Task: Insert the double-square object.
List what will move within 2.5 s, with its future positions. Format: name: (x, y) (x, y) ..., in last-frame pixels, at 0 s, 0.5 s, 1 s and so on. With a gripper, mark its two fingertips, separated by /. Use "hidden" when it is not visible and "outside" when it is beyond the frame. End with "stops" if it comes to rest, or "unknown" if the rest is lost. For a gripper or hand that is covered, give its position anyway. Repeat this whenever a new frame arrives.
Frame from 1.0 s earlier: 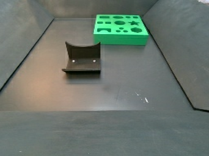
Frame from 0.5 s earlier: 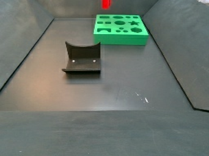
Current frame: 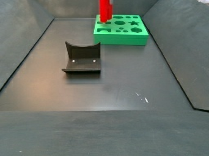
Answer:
red double-square peg: (105, 8) (105, 11) (105, 10) (103, 10) (103, 12) (103, 14)
robot gripper: (112, 4)/(107, 3) (110, 8)/(107, 7) (109, 9)/(108, 7) (106, 9)/(106, 7) (106, 10)/(106, 9) (106, 13)/(106, 11)

